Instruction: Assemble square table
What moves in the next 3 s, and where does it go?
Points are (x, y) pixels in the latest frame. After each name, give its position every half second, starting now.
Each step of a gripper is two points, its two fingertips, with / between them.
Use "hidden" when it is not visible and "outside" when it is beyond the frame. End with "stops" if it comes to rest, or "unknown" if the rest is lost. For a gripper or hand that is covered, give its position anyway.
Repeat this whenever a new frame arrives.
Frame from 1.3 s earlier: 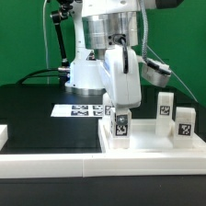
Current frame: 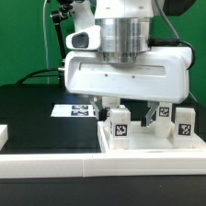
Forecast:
white table leg with tags: (120, 129) (120, 129) (120, 129) (119, 129) (113, 128) (112, 128) (111, 127)
gripper: (105, 121)/(142, 125) (102, 122)/(141, 123) (102, 123)/(134, 121) (110, 122)/(127, 122) (105, 120)/(121, 122) (102, 119)/(119, 122) (108, 111)/(142, 118)

